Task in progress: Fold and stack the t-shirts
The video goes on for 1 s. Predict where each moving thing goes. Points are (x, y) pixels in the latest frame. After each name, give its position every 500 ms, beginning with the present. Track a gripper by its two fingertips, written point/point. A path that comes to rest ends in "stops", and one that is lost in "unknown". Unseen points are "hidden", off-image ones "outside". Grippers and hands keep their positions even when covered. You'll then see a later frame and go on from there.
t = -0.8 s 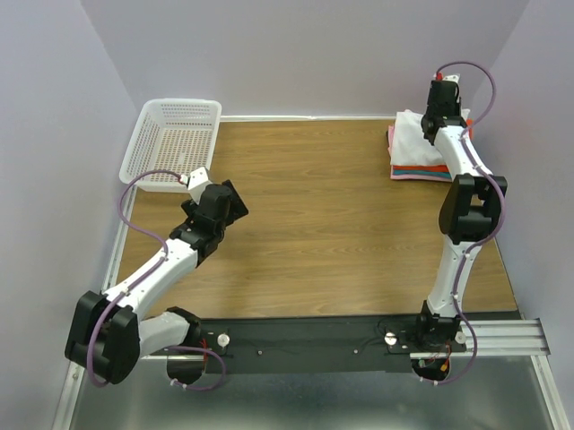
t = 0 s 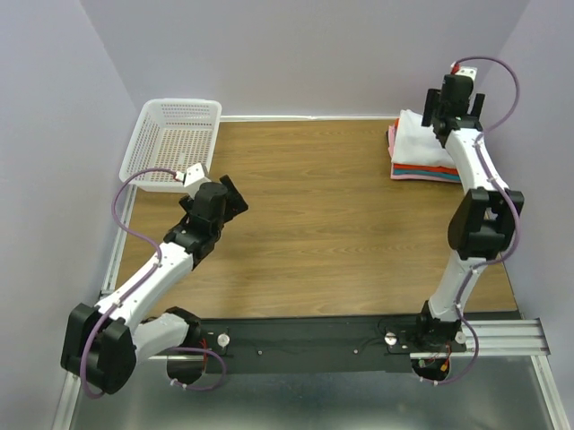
robot's left gripper: (213, 208)/(239, 195) (211, 210)/(236, 198) (211, 219)/(236, 207)
robot's right gripper: (435, 118)/(467, 123) (416, 159)/(444, 171) (406, 206)/(428, 222)

